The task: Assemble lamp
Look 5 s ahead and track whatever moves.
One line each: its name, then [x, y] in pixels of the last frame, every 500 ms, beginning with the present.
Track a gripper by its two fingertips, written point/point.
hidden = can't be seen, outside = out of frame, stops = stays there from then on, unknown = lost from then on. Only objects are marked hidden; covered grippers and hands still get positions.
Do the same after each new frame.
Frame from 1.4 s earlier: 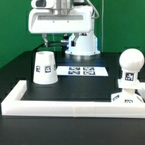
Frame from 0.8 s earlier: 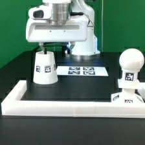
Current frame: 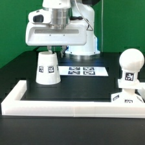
white lamp shade: [48, 69] [46, 67] [57, 58] [66, 47] [70, 43] [87, 34] [105, 23] [110, 23] [126, 23] [130, 31] [129, 41]
gripper: [52, 57]/[59, 57] [55, 57]/[57, 57] [66, 48]/[67, 48] [79, 32]/[80, 32] [80, 31]/[81, 31] [100, 22]/[102, 22] [117, 9]/[119, 9] [125, 7]/[127, 7] [144, 8]/outside [144, 16]/outside [144, 26]/outside

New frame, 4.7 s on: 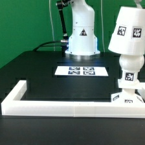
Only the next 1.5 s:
white lamp shade: [129, 32] [129, 47] [127, 57] [125, 68]
white lamp base with bulb: [129, 79] [125, 79] [124, 80] [124, 80]
gripper: [144, 16]/outside [144, 32]/outside [142, 42]/[144, 42] [131, 43]/outside

